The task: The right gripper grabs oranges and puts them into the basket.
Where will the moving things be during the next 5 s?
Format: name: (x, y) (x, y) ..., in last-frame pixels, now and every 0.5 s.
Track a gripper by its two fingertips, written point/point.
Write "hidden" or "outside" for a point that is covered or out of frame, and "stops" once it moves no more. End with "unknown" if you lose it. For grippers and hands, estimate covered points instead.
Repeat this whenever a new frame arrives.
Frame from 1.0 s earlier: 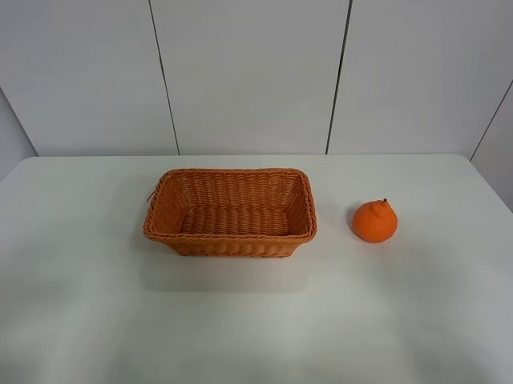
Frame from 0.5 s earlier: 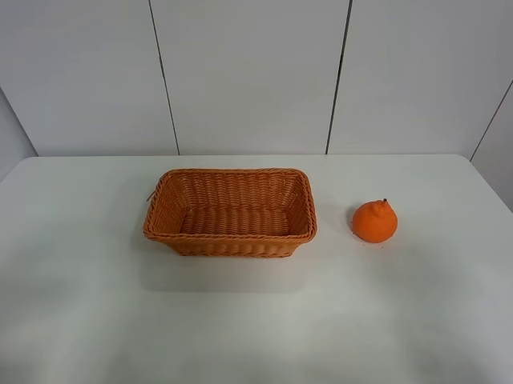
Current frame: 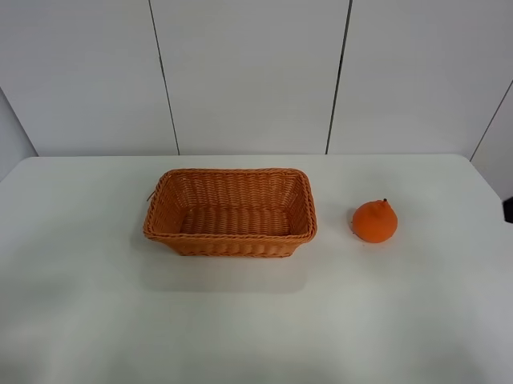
orange with knobbed top: (374, 222) (374, 222) (374, 222) (374, 222) (374, 222) (378, 204) (368, 162) (321, 156) (288, 179) (254, 201) (239, 211)
black robot gripper: (507, 222)/(511, 220) (412, 199)/(468, 196) (381, 202)/(432, 197) (365, 207)/(413, 201) (367, 215)/(400, 209) (373, 202)/(396, 194) (364, 159)/(384, 150) (315, 148)/(338, 137) (277, 155)/(310, 141) (239, 163)/(282, 145) (274, 150)/(320, 137)

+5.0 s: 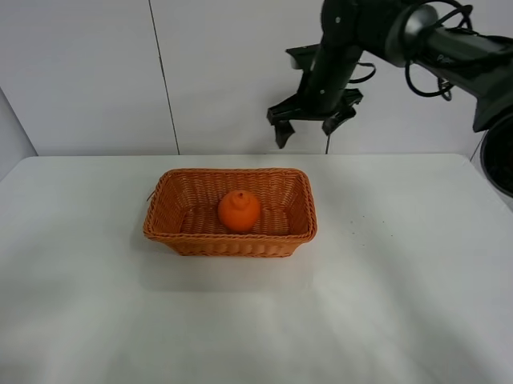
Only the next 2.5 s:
black robot gripper: (281, 148)/(327, 135) (380, 134)/(429, 131) (390, 134)/(441, 131) outside outside outside

